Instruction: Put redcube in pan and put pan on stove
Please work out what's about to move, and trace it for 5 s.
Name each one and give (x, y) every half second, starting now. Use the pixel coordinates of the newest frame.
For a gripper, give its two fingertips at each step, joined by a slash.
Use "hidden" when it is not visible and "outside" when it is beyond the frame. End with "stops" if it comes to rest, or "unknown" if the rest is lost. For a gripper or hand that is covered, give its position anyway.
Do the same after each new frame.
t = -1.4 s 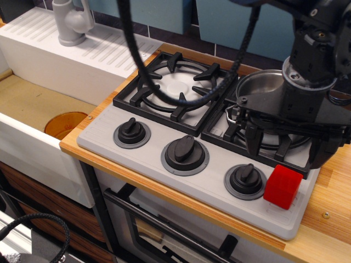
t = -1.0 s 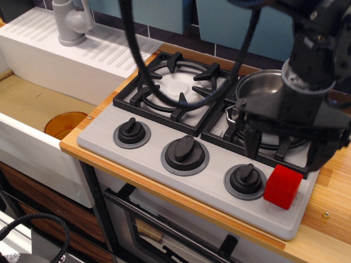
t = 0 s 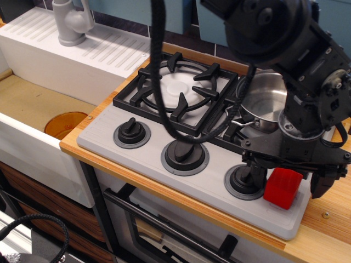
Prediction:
red cube: (283, 187) (289, 174) (295, 161) (305, 109) (297, 59) (284, 100) (282, 107) (282, 107) (282, 107) (282, 107) (289, 102)
black robot gripper: (259, 187)/(316, 197) (266, 174)/(317, 184) (273, 161)/(318, 171) (285, 108)/(327, 118) (279, 59)/(316, 67) (270, 70)/(315, 81) (268, 72)/(320, 89) (245, 53)/(294, 66) (218, 74)/(264, 84) (217, 102)/(258, 111) (229, 102)/(263, 109)

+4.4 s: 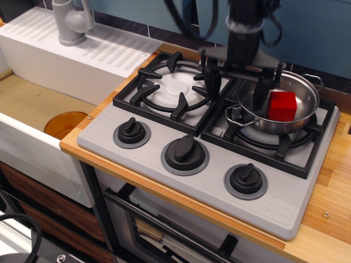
red cube: (282, 107) (286, 105) (300, 94) (314, 83) (306, 68) (265, 55) (231, 63) (202, 64) (188, 71) (182, 77) (182, 77)
silver pan with two handles: (277, 102) (279, 100) (289, 88) (299, 76) (288, 62) (247, 50) (214, 57) (185, 57) (172, 66) (167, 74) (167, 74)
black robot gripper: (214, 100)/(257, 110) (227, 105)/(262, 113) (239, 88)/(267, 93) (251, 71)/(271, 73) (241, 53)/(256, 53) (203, 41)/(216, 41) (173, 51)/(184, 54) (148, 54)/(157, 57) (135, 62)/(146, 66) (124, 67)/(149, 75) (124, 49)/(160, 60)

